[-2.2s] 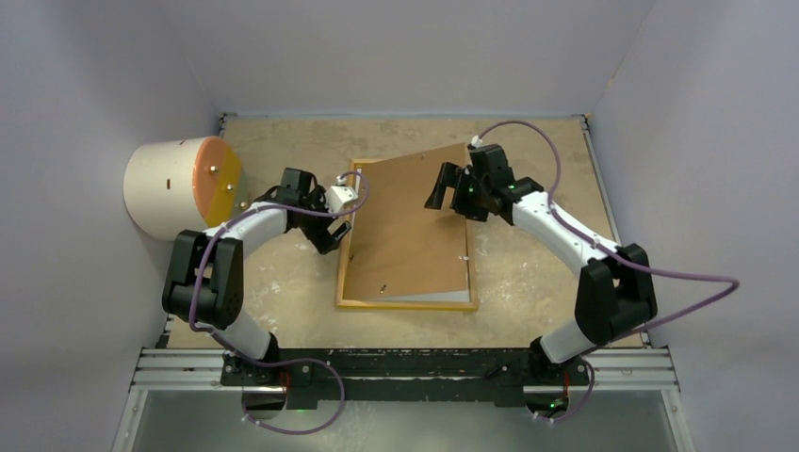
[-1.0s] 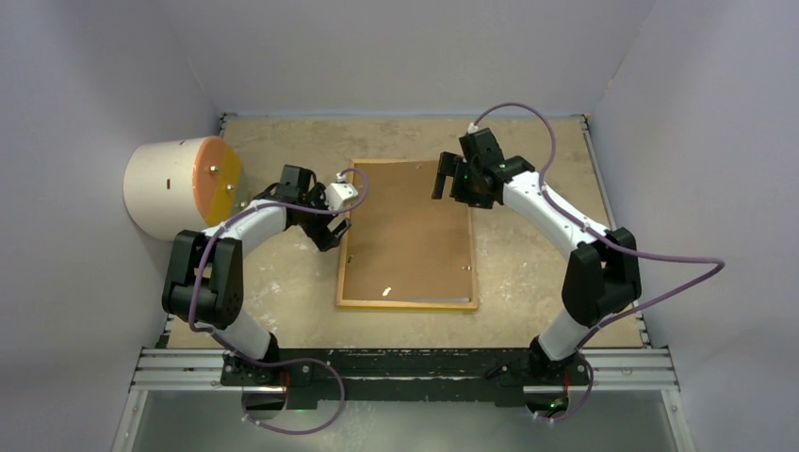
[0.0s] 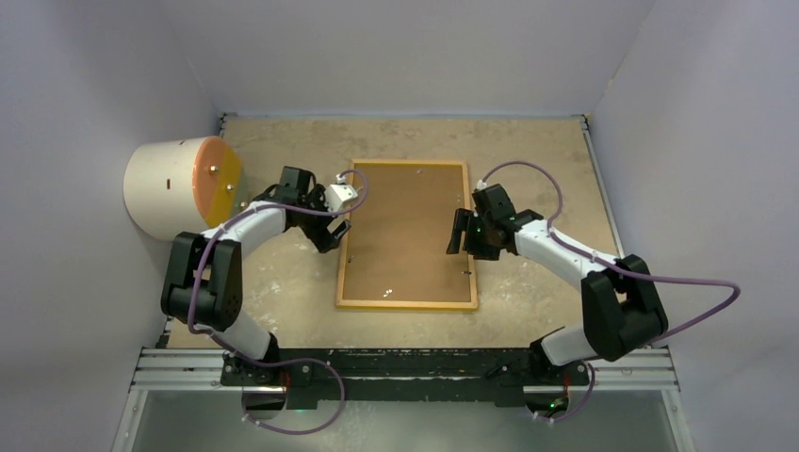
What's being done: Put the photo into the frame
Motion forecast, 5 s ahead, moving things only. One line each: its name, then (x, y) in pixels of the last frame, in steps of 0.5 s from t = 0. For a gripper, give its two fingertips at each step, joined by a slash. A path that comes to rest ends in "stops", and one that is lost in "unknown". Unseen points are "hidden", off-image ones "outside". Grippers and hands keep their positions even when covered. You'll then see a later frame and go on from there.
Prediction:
robot's left gripper: (322, 221)/(339, 245) (321, 230)/(338, 254) (321, 231)/(337, 256) (321, 231)/(337, 256) (321, 230)/(338, 254) (321, 235)/(337, 260) (322, 242)/(337, 267) (322, 243)/(337, 268) (322, 243)/(337, 268) (322, 238)/(337, 264) (375, 228)/(382, 260)
robot's right gripper: (448, 251)/(473, 256) (447, 255)/(468, 259) (449, 261)/(468, 265) (451, 265)/(470, 269) (451, 269)/(468, 273) (451, 267)/(468, 271) (452, 265)/(469, 268) (454, 266)/(471, 270) (454, 267)/(469, 270) (452, 270)/(470, 273) (466, 243)/(486, 252)

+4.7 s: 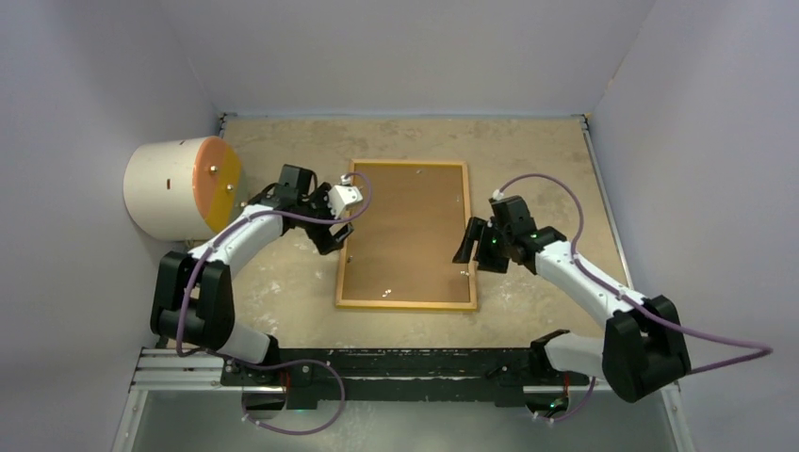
robot's left gripper: (330, 220)/(344, 247) (404, 244)/(407, 278) (452, 251)/(450, 287) (466, 236)/(471, 269) (471, 232)/(473, 265) (470, 235)/(470, 267) (471, 235)/(470, 268) (474, 240)/(470, 272) (473, 245)/(467, 278) (470, 256)/(463, 288) (415, 180)/(421, 215)
robot's right gripper: (455, 259)/(477, 266) (468, 247)/(485, 255) (466, 241)/(475, 246) (471, 244)/(473, 245) (473, 242)/(473, 242) (472, 242)/(472, 242) (472, 242)/(472, 242) (472, 241)/(472, 241) (468, 239)/(468, 239) (467, 237)/(467, 237) (479, 244)/(479, 244)

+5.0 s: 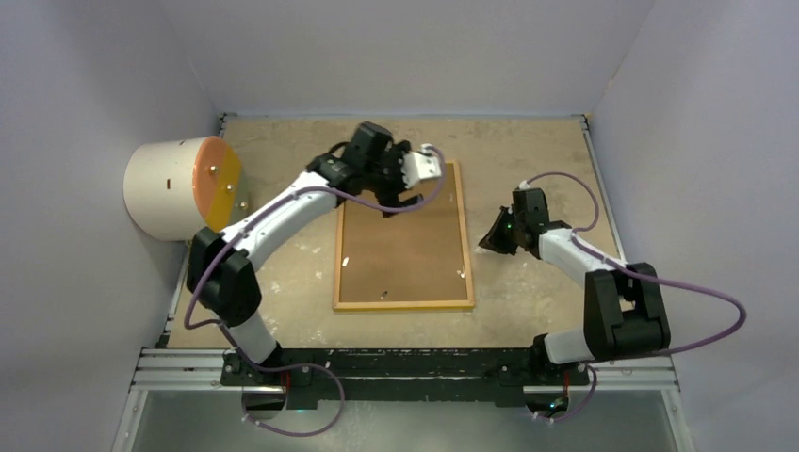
robot's left gripper: (404, 175)/(412, 209) (328, 213)/(340, 228) (330, 234)/(336, 239) (333, 239)/(338, 243) (334, 239)/(339, 243) (334, 239)/(339, 243) (335, 239)/(340, 243) (336, 239)/(341, 243) (337, 243)/(341, 246) (338, 243)/(342, 247) (338, 204)/(349, 213)
robot's right gripper: (480, 243)/(481, 244) (432, 248)/(435, 249) (362, 256)/(363, 256) (350, 265)/(351, 265) (351, 262)/(351, 262) (350, 261)/(350, 261) (349, 258)/(349, 258) (350, 256)/(351, 256) (354, 259)/(356, 260) (349, 258)/(351, 258) (372, 210)/(375, 211)

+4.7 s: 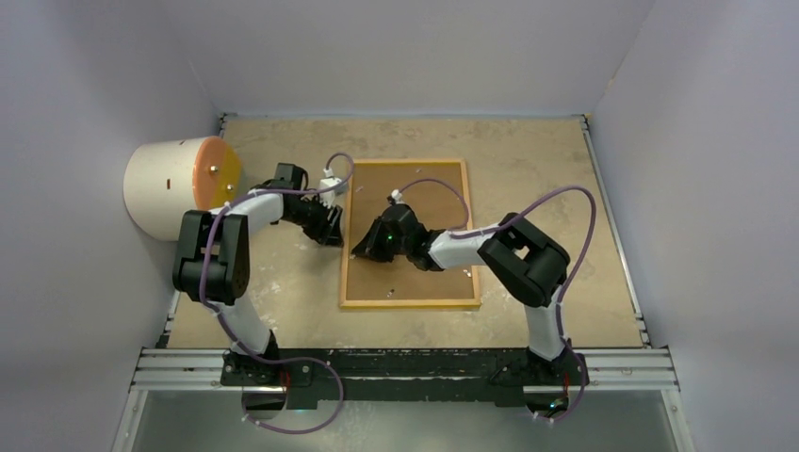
robot's left gripper: (335, 236)/(344, 243) (343, 205)/(350, 209) (350, 204)/(353, 206) (356, 213)/(359, 215) (356, 214)/(359, 215) (356, 214)/(359, 215) (356, 214)/(359, 215) (356, 214)/(358, 216) (345, 223)/(350, 227) (346, 239)/(351, 244) (348, 251)/(352, 258)
robot's right gripper: (354, 250)/(357, 251) (369, 193)/(372, 195) (372, 200)/(374, 202) (373, 196)/(376, 197) (369, 194)/(371, 196) (365, 192)/(366, 193) (360, 193)/(361, 194) (359, 192)/(361, 194) (402, 167)/(420, 180) (456, 181)/(478, 200) (434, 166)/(457, 182)

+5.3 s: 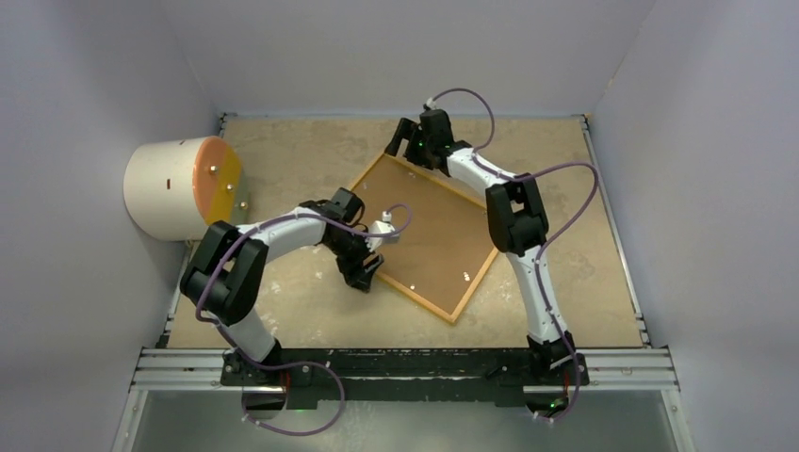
wooden picture frame: (413, 234) (413, 234) (413, 234) (417, 246) (420, 258) stops
brown backing board: (413, 234) (413, 234) (413, 234) (417, 246) (420, 258) stops
robot's left gripper: (362, 272)/(369, 289) (346, 206)/(357, 233) (322, 189)/(334, 199) (327, 208)/(334, 215) (329, 256)/(331, 265) (328, 238)/(335, 244) (336, 244)/(338, 246) stops
robot's right gripper: (384, 153)/(410, 162) (439, 143)/(467, 157) (483, 231)/(511, 250) (477, 237)/(501, 257) (480, 227)/(506, 245) (445, 194)/(467, 204) (370, 218)/(386, 222) (344, 230)/(357, 232) (340, 236)/(351, 238) (339, 238)/(350, 240) (341, 242)/(351, 244)

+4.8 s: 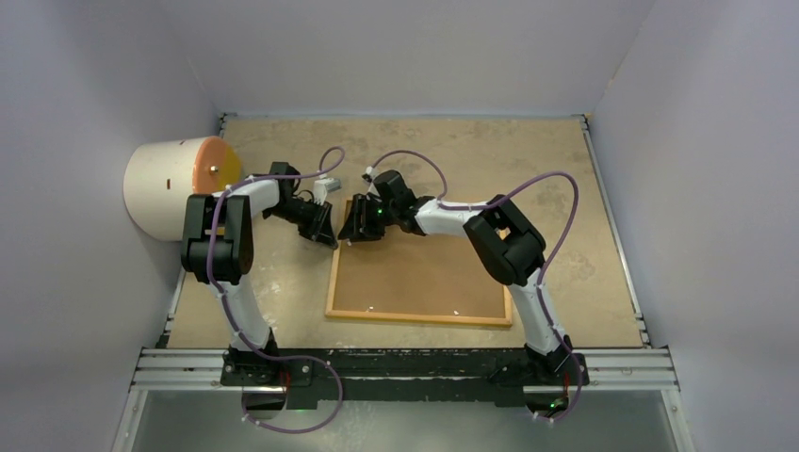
robot's right gripper: (339, 239)/(349, 241) (342, 246)/(352, 248) (343, 243)/(353, 245) (344, 241)/(353, 243) (341, 241)/(349, 243) (342, 241)/(349, 245) (341, 238)/(347, 243) (339, 237)/(345, 243) (339, 236)/(345, 243) (376, 213)/(388, 222) (389, 206)/(398, 211)

